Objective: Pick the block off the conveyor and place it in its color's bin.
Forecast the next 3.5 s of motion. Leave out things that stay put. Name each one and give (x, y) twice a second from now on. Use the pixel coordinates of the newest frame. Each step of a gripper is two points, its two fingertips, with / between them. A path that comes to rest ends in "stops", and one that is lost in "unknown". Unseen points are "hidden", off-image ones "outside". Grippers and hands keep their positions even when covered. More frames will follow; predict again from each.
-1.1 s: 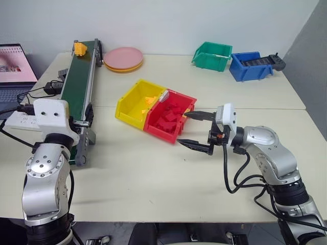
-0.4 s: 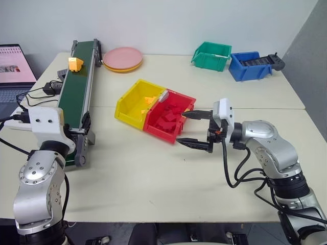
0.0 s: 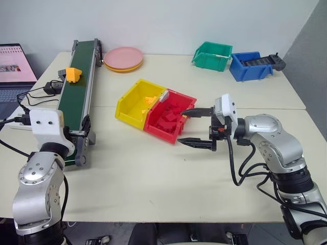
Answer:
yellow block: (73, 75) (69, 90) (64, 107) (59, 127) (70, 125) (106, 101) (131, 99) (135, 108)
left gripper: (58, 115)/(88, 115) (52, 114)/(82, 114) (43, 121)/(74, 121) (45, 130)/(72, 128) (64, 120)/(84, 119) (101, 95)/(120, 98) (126, 86)/(144, 92) (128, 84)/(149, 92)
right gripper: (181, 113)/(177, 140) (181, 114)/(178, 142) (181, 118)/(179, 146) (180, 119)/(179, 149) (179, 116)/(178, 146) (185, 105)/(181, 134) (196, 93)/(186, 121) (198, 94)/(187, 121)

